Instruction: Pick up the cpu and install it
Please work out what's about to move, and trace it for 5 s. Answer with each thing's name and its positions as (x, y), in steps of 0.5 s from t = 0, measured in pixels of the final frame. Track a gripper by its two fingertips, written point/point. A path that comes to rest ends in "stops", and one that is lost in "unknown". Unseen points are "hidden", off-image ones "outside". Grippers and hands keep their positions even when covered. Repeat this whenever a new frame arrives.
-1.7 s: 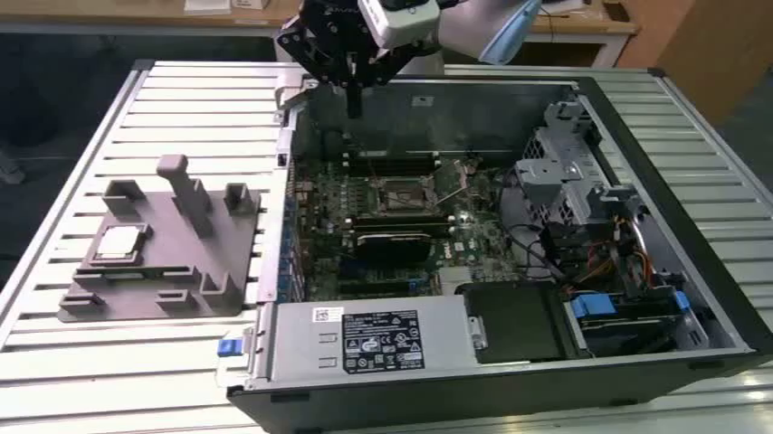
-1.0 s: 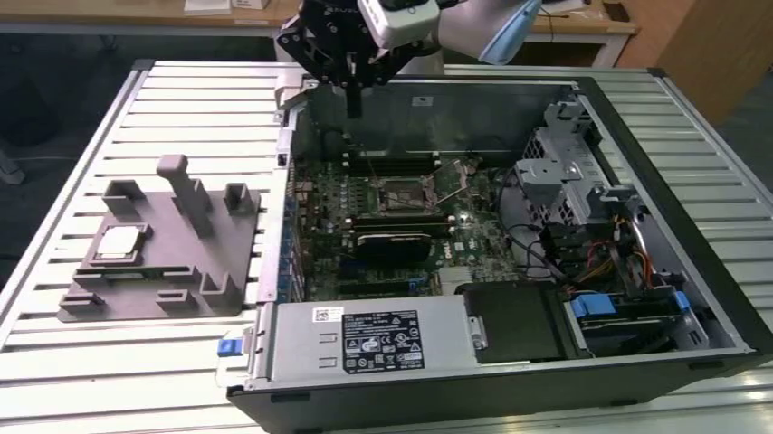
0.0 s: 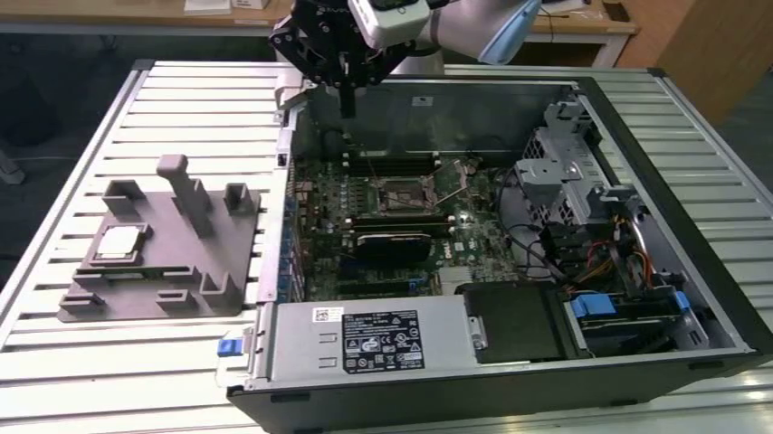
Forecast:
gripper: (350, 123)/(350, 123) (346, 123)/(345, 123) (339, 123)/(338, 123) (331, 123)/(330, 123) (324, 124)/(324, 124) (317, 124)/(317, 124) (309, 124)/(309, 124) (302, 124)/(301, 124) (295, 124)/(294, 124) (287, 124)/(287, 124) (278, 124)/(278, 124)

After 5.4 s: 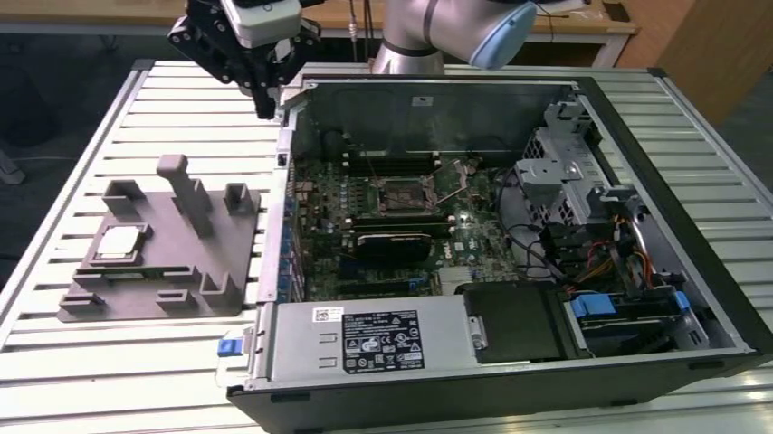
gripper: (271, 124)/(270, 124) (260, 124)/(259, 124) (249, 124)/(248, 124) (237, 124)/(236, 124) (226, 125)/(225, 125) (218, 127)/(217, 127) (211, 129)/(210, 129) (202, 131)/(202, 131) (193, 134)/(193, 134) (185, 137)/(184, 137) (175, 141)/(175, 141)

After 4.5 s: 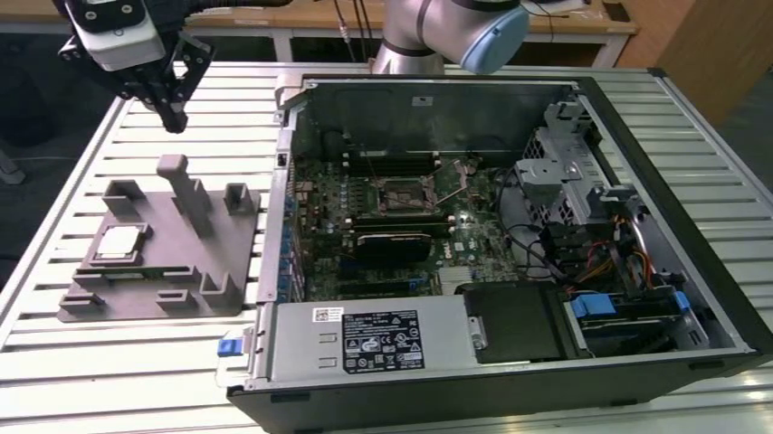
gripper: (185, 137)/(184, 137) (175, 141)/(175, 141) (166, 146)/(165, 146) (153, 151)/(153, 151) (141, 156)/(140, 156) (130, 162)/(130, 162) (122, 168)/(121, 168) (114, 174)/(114, 174) (108, 179)/(108, 179) stops

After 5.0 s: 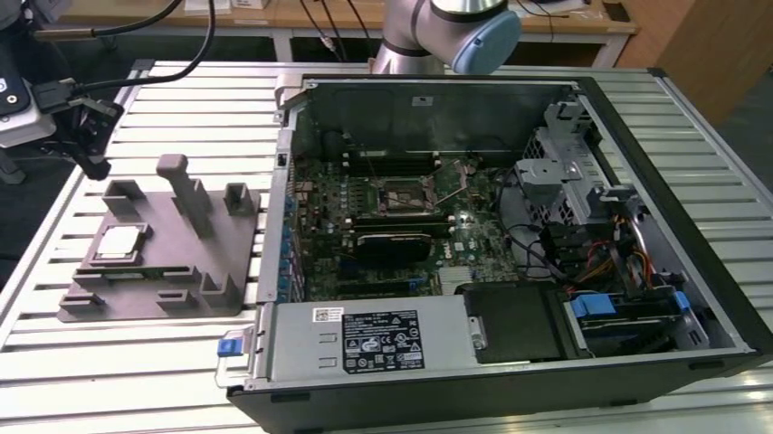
gripper: (108, 182)/(107, 182) (109, 184)/(108, 184) (111, 186)/(110, 186) (112, 189)/(112, 188) (114, 191)/(114, 191) (116, 194)/(116, 194) (119, 198)/(118, 198) (119, 203)/(119, 203) (118, 207)/(118, 207) (115, 211)/(115, 211) (115, 216)/(114, 216)

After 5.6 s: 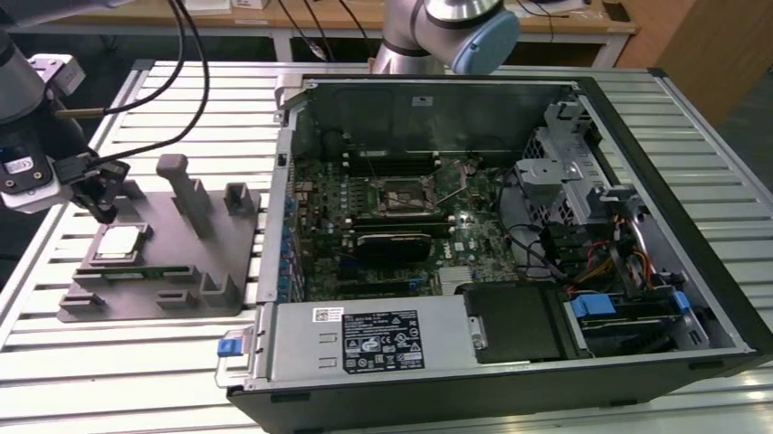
gripper: (115, 224)/(115, 224) (117, 232)/(116, 232) (119, 236)/(119, 236) (122, 240)/(122, 240) (123, 242)/(122, 242) (123, 244)/(123, 244) (124, 244)/(123, 244) (125, 245)/(123, 245) (133, 245)/(114, 244) (140, 244)/(106, 243) (143, 244)/(102, 243)

